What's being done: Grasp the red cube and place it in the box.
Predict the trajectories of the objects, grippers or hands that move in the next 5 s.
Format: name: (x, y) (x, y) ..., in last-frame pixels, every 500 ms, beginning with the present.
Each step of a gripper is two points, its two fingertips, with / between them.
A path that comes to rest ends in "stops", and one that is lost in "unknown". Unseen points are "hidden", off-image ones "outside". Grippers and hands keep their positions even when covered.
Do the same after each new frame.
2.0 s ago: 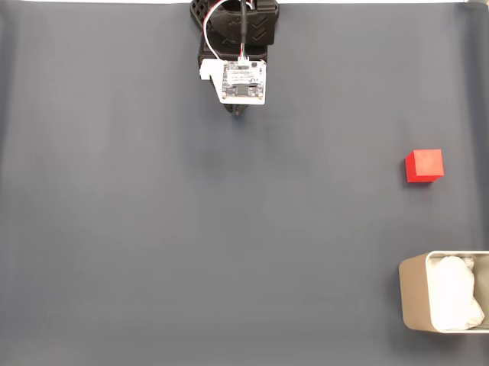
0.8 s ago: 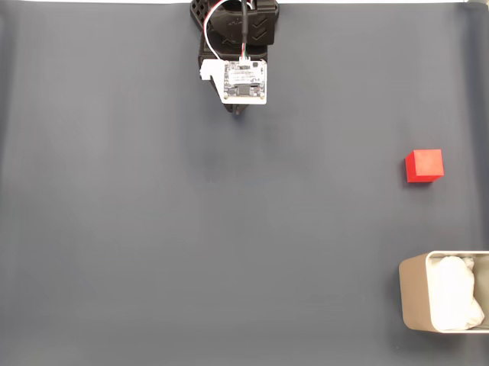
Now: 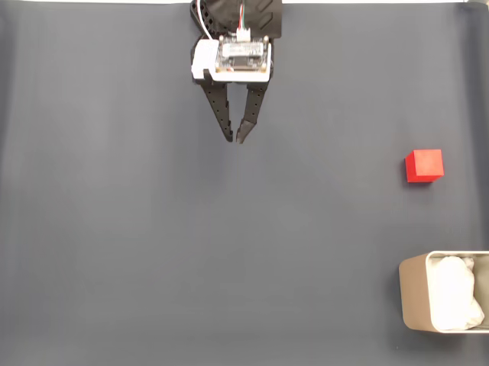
gripper: (265, 132)/(265, 132) (289, 155)/(289, 155) (348, 158)/(348, 158) (420, 130)/(420, 130) (442, 107)/(464, 115) (447, 119)/outside (425, 137)/(469, 152) (418, 154)/(465, 173) (419, 165)/(469, 187) (432, 179)/(485, 202) (454, 176)/outside

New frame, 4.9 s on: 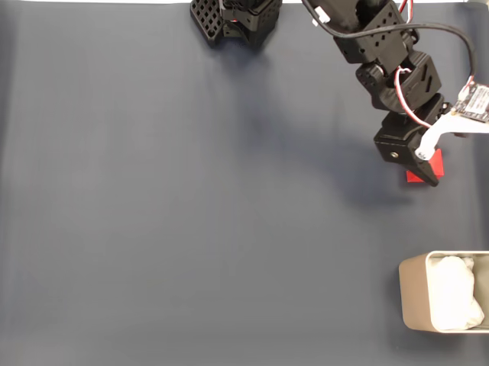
red cube: (424, 165) (424, 165) (421, 159) (421, 159) (421, 159) (419, 159) (421, 160) (428, 162) (442, 177) (454, 206) (462, 238)
gripper: (451, 178)/outside (448, 173)/outside (430, 166)/(484, 188) (431, 164)/(486, 187) (428, 164)/(462, 178) (424, 162)/(450, 172) (428, 164)/(451, 172) (431, 164)/(454, 172) (442, 182)/(466, 193) (463, 221)/(487, 234) (470, 267)/outside

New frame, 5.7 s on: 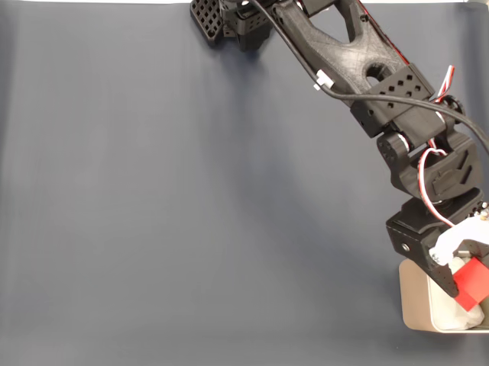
red cube: (474, 284) (467, 284) (467, 283) (465, 287) (457, 293) (447, 291) (443, 290) stops
gripper: (478, 289)/outside (471, 287)/outside (471, 287)/outside (473, 285)/outside (467, 279)/outside (476, 281)/outside (478, 283)/outside (462, 288)/(463, 289) (316, 238)/(316, 238) (266, 148)/(266, 148) (258, 109)/(258, 109)

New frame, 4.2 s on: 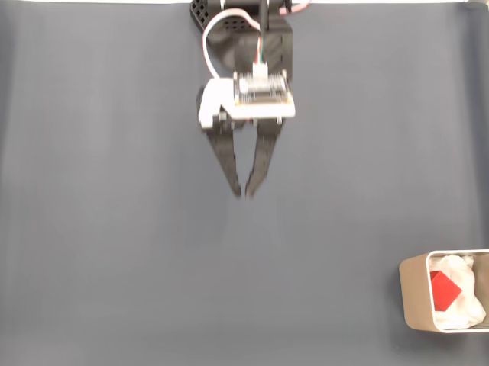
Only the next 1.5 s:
gripper: (282, 189)/(282, 189) (262, 133)/(262, 133) (255, 100)/(255, 100) (253, 95)/(253, 95)

